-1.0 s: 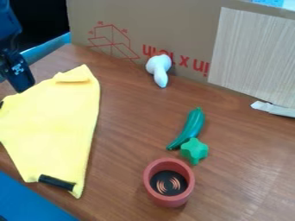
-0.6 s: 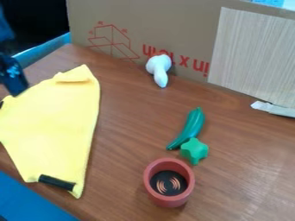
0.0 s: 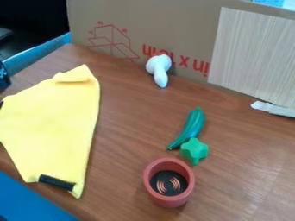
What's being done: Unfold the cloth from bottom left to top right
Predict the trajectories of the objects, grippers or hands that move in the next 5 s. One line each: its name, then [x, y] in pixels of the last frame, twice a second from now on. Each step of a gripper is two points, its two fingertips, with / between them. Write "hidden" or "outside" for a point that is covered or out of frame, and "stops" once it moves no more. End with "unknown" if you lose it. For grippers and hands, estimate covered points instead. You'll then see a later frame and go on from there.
yellow cloth: [51, 128] [51, 128] [51, 128] [51, 128] [48, 129] [45, 128] [44, 123] [49, 125] [56, 127] [67, 121] [82, 127]
black robot gripper: [0, 85]/[3, 89] [0, 96]/[0, 96] [0, 111]/[0, 107] [0, 127]/[0, 120] [0, 134]/[0, 130] [0, 125]/[0, 123] [0, 100]/[1, 99] [30, 87]/[37, 88] [71, 83]/[78, 84] [113, 76]/[122, 78] [143, 80]/[152, 82]

